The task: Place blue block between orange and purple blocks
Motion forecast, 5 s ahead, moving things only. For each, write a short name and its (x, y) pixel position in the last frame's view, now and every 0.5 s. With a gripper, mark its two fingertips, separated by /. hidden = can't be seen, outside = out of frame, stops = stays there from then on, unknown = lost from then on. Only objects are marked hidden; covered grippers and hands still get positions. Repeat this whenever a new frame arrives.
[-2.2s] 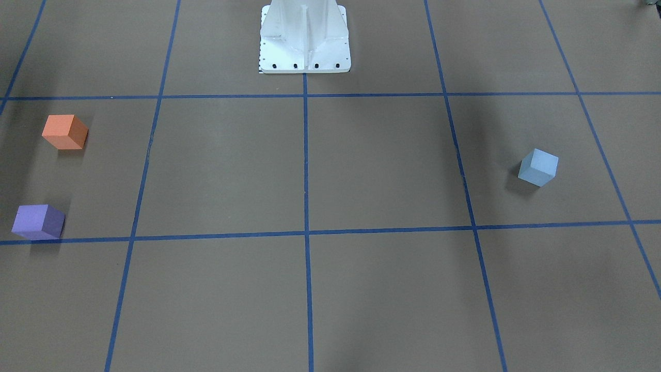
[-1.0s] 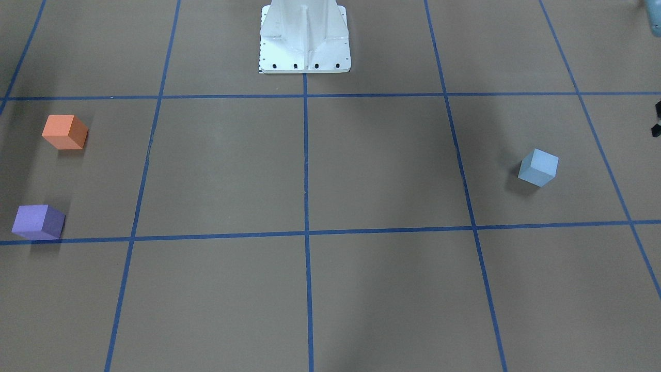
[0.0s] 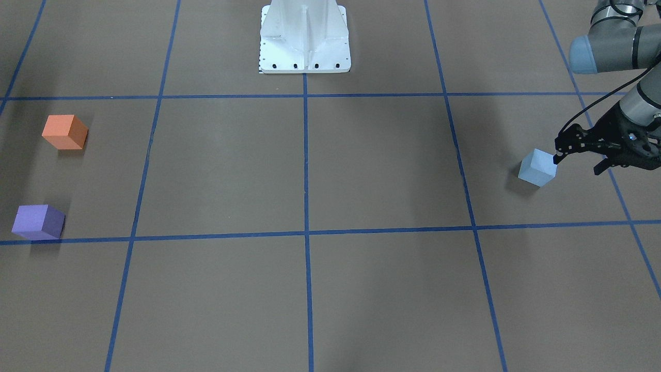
light blue block: (538, 167) (538, 167) (538, 167) (537, 167) (536, 166) (524, 154) (479, 141) (373, 142) (341, 158) (309, 175) (303, 179)
robot's left gripper: (594, 173)/(556, 162) (575, 172)/(538, 162) (564, 171)/(528, 161) (562, 172)/(527, 162) (545, 169)/(521, 162) (548, 160)/(525, 154) (493, 136)/(467, 135) (356, 137)/(331, 138) (317, 172)/(293, 172) (318, 177)/(291, 176) (322, 176)/(286, 174)

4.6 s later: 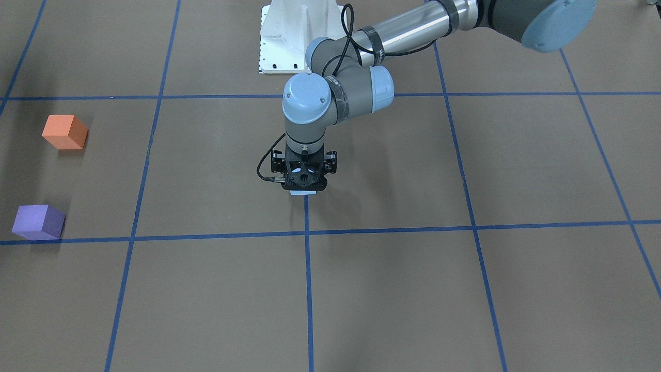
light blue block: (303, 179) (303, 179) (303, 179) (303, 179) (303, 179) (303, 179) (303, 179) (303, 179) (303, 179) (301, 178) (278, 168)
robot's left gripper: (320, 177)/(289, 176) (325, 175)/(287, 173) (385, 160)/(344, 158) (490, 146)/(449, 140) (568, 143)/(524, 136) (581, 143)/(537, 135) stops
robot's right gripper: outside outside (24, 104)/outside (212, 115)/(162, 116) (286, 148)/(244, 152) (320, 165)/(282, 169) (322, 173)/(285, 175) (320, 175)/(284, 176) (318, 178)/(282, 179) (318, 182)/(283, 184) (314, 182)/(291, 183)

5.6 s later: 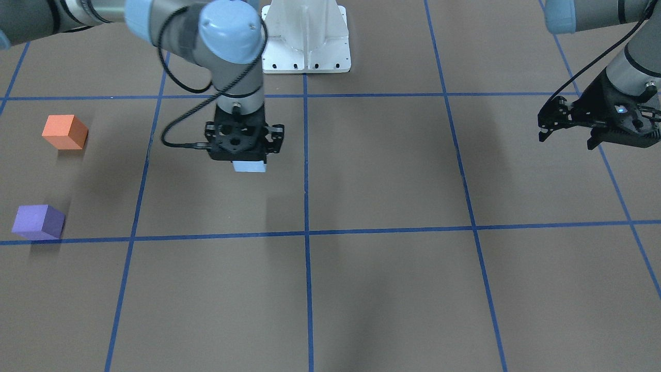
light blue block: (250, 156) (150, 164) (50, 171) (28, 172) (41, 171) (54, 169) stops
robot's left gripper: (587, 146)/(542, 138) (640, 147)/(591, 137) outside/(654, 153) outside stops
robot's right gripper: (265, 161)/(237, 161) (146, 165)/(113, 168) (45, 174)/(11, 179) (31, 173)/(0, 176) (59, 171)/(31, 172) (66, 174)/(39, 175) (71, 176)/(43, 177) (74, 176)/(40, 177) (68, 170)/(26, 173) outside outside

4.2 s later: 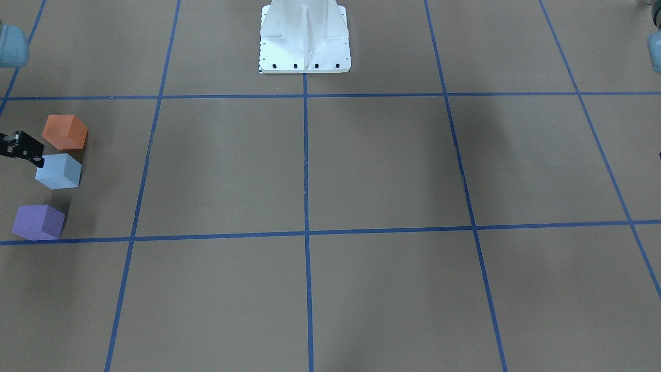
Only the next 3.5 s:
robot's right gripper: (42, 164)/outside outside outside stops

